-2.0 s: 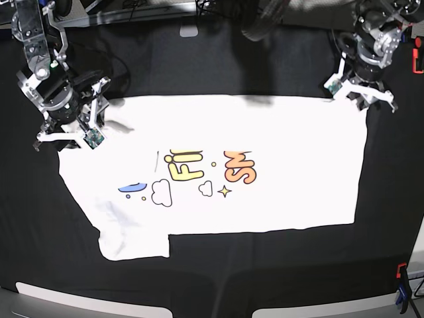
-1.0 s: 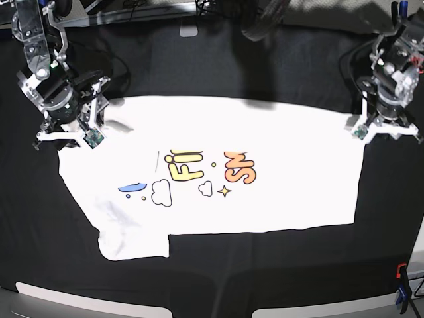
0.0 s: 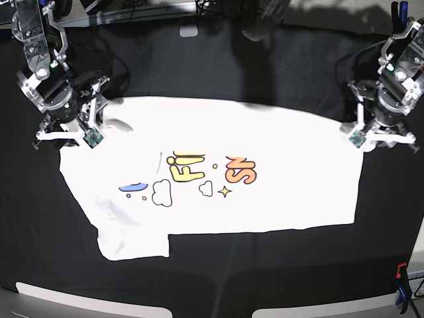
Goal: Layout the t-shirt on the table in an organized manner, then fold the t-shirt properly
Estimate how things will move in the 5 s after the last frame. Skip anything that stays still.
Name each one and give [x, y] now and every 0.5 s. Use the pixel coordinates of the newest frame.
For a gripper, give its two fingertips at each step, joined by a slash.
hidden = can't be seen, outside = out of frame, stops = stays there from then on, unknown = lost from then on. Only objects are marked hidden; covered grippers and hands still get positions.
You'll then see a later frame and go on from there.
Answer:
robot's left gripper: [379, 145]/[370, 136] [383, 139]/[375, 130] [362, 141]/[353, 132] [347, 137]/[339, 127] [358, 152]/[349, 144] [392, 175]/[384, 168] [400, 215]/[390, 209] [338, 125]/[331, 114] [363, 126]/[355, 114] [369, 122]/[363, 110] [357, 112]/[356, 111]
robot's right gripper: [93, 130]/[75, 146] [93, 130]/[75, 146] [93, 130]/[75, 146] [93, 130]/[75, 146] [93, 130]/[75, 146] [93, 130]/[75, 146] [86, 138]/[66, 151] [85, 137]/[65, 150] [85, 137]/[65, 150] [89, 132]/[71, 147] [103, 84]/[91, 105]

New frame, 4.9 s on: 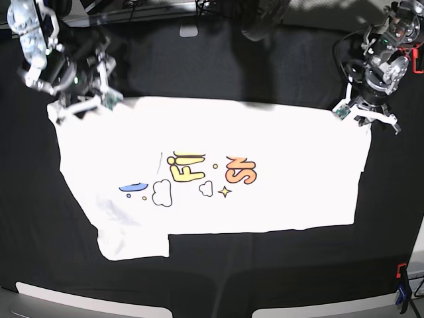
white printed t-shirt: [208, 170] [208, 170] [208, 170] [208, 169] [208, 167] [208, 154] [209, 125] [209, 118] [209, 113] stops
robot's left gripper: [357, 112]/[356, 111] [357, 112]/[356, 111] [356, 112]/[355, 111] [356, 112]/[355, 111] [359, 113]/[358, 111] [368, 108]/[367, 106] [375, 72]/[374, 70] [377, 61]/[376, 59] [380, 63]/[375, 52] [384, 52]/[377, 38] [405, 64]/[398, 50]
robot's right gripper: [108, 94]/[94, 114] [69, 95]/[57, 114] [73, 88]/[64, 107] [66, 106]/[57, 123] [61, 106]/[60, 106] [53, 92]/[53, 92] [48, 72]/[47, 72] [44, 63]/[44, 64] [50, 49]/[48, 56] [53, 39]/[48, 55] [61, 50]/[56, 66]

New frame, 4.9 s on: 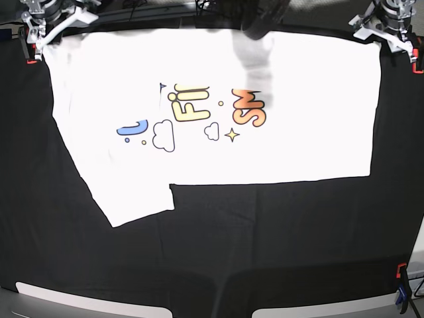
robot's left gripper: [400, 57]/[394, 43] [419, 118]/[409, 107] [368, 189]/[353, 179] [375, 201]/[364, 203] [367, 177]/[357, 181] [365, 169]/[355, 171] [363, 164]/[353, 167] [357, 161]/[347, 164] [350, 162]/[350, 162] stops
robot's right gripper: [56, 34]/[53, 50] [58, 105]/[47, 119] [74, 175]/[57, 186] [84, 161]/[68, 171] [86, 157]/[69, 166] [86, 157]/[69, 166] [85, 156]/[69, 165] [85, 156]/[69, 165] [100, 148]/[84, 156] [114, 217]/[97, 218] [93, 210]/[80, 208]

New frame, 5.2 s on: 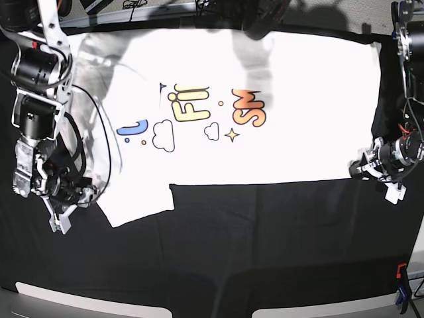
white printed t-shirt: [210, 111] [210, 111] [210, 111] [210, 111] [209, 110] [210, 101] [213, 89] [213, 83] [213, 81] stops
robot's left gripper: [350, 162]/[350, 162] [350, 162]/[350, 162] [350, 162]/[350, 162] [352, 165]/[352, 166] [344, 163]/[343, 163] [341, 137]/[341, 137] [349, 112]/[349, 112] [358, 108]/[358, 108] [357, 103]/[357, 103] [357, 103]/[357, 103] [367, 106]/[366, 106]
robot's right gripper: [95, 199]/[83, 197] [107, 195]/[95, 193] [113, 195]/[111, 195] [113, 198]/[112, 198] [110, 186]/[110, 186] [114, 139]/[114, 139] [110, 99]/[109, 99] [89, 100]/[88, 101] [81, 91]/[81, 91] [72, 91]/[72, 91] [65, 94]/[65, 94]

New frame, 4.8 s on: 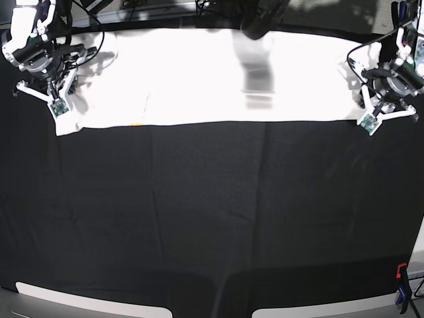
robot's left gripper: [366, 105]/[366, 105] [366, 108]/[357, 101] [357, 92]/[347, 80] [375, 78]/[366, 64] [378, 104]/[365, 93] [344, 107]/[328, 97] [343, 107]/[327, 97] [343, 107]/[327, 97] [343, 107]/[327, 97] [343, 107]/[327, 97] [347, 75]/[333, 66]
robot's right gripper: [67, 93]/[67, 94] [66, 94]/[65, 94] [65, 94]/[65, 94] [65, 94]/[65, 94] [101, 102]/[83, 113] [84, 113]/[67, 118] [74, 114]/[57, 119] [79, 107]/[66, 110] [71, 116]/[70, 116] [71, 103]/[70, 103] [66, 99]/[65, 99]

